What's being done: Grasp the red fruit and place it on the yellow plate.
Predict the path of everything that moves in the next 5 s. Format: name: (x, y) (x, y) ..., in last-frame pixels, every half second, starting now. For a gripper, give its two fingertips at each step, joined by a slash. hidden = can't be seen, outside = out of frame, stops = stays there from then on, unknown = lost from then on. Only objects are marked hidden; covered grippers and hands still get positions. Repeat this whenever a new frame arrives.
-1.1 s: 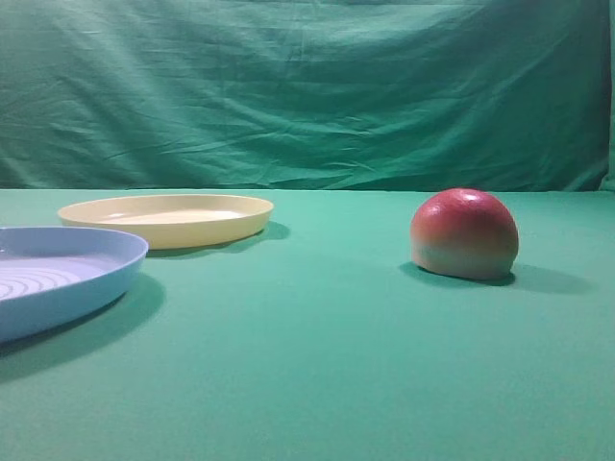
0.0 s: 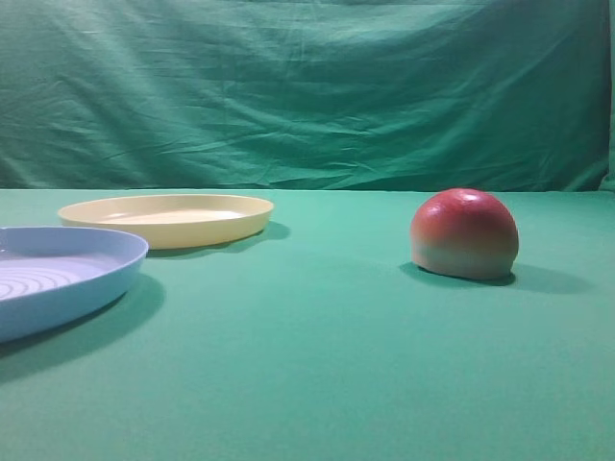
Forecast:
red fruit: (465, 234) (465, 234) (465, 234) (465, 234) (465, 234) (465, 234) (465, 234) (430, 191) (362, 107) (265, 117) (178, 188)
black robot gripper: outside outside outside outside outside outside (452, 166)/(525, 166) (398, 182)/(465, 171) (338, 111)/(389, 104) (244, 128)/(285, 119) (150, 189)/(204, 176)

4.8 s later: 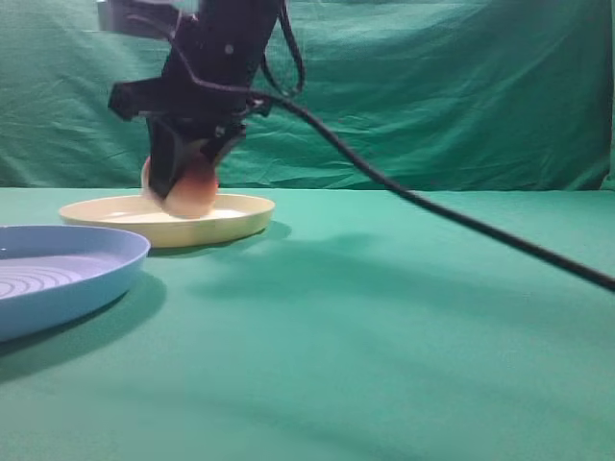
red fruit: (180, 183) (174, 199) stops
black robot gripper: (160, 196)/(199, 181) (131, 174)/(214, 165) outside outside outside outside outside outside outside outside outside

